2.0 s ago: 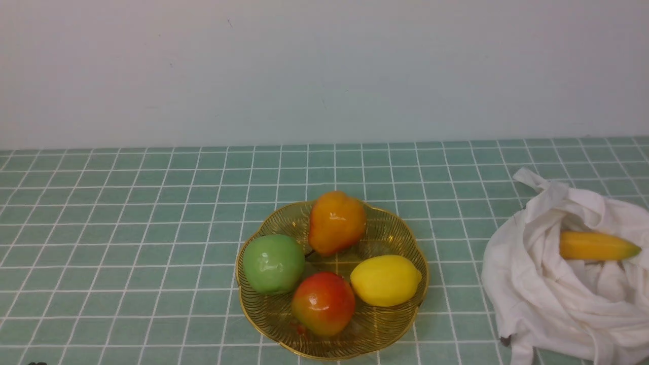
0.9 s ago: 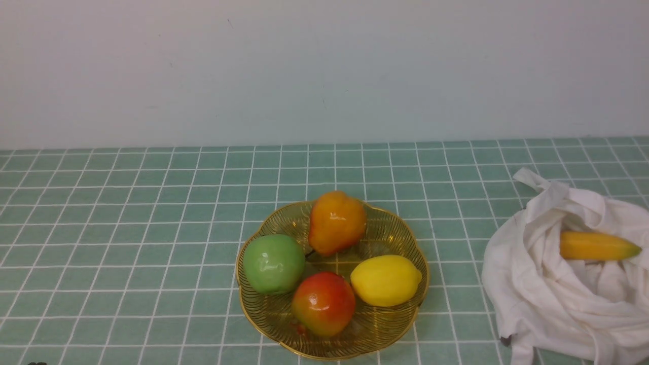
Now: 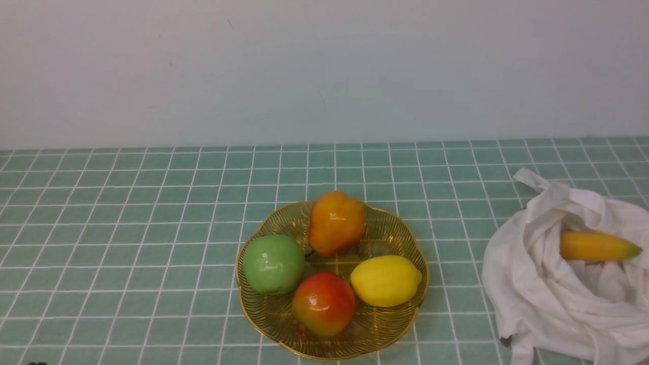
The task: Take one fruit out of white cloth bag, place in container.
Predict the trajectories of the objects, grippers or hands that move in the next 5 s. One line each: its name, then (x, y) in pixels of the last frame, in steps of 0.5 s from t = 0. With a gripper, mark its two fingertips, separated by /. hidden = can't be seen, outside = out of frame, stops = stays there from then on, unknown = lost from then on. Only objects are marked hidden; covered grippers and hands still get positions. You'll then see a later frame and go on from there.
yellow banana: (574, 246) (574, 246) (574, 246) (574, 246) (574, 246) (578, 242) (586, 233) (592, 226) (605, 180) (489, 178) (356, 194)
white cloth bag: (576, 275) (576, 275) (576, 275) (576, 275) (576, 275) (577, 274) (573, 267) (562, 254) stops
robot's right gripper: outside outside (619, 236)/outside (604, 254)/outside (587, 263)/(614, 228) (620, 276)/(631, 258) (638, 250)/outside outside outside (535, 240)/(560, 230) (409, 236)/(425, 220)

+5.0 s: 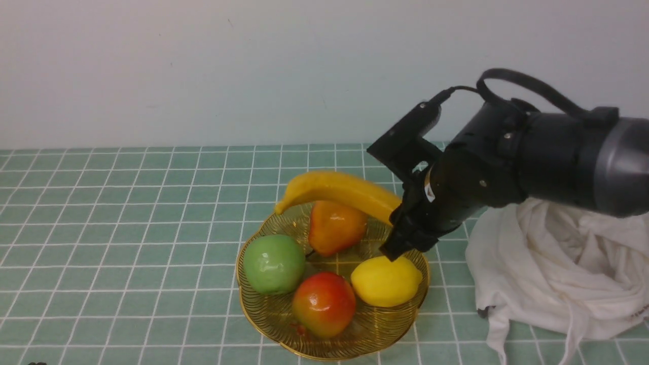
yellow banana: (347, 195) (326, 251) (319, 278) stops
green apple: (274, 264) (272, 262) (271, 258) (274, 252) stops
red mango: (323, 304) (330, 309) (339, 315) stops
robot's right gripper: (406, 234)/(422, 217) (384, 246)/(409, 217) (401, 214)/(436, 182) (528, 57)/(529, 57) outside outside outside outside outside outside outside

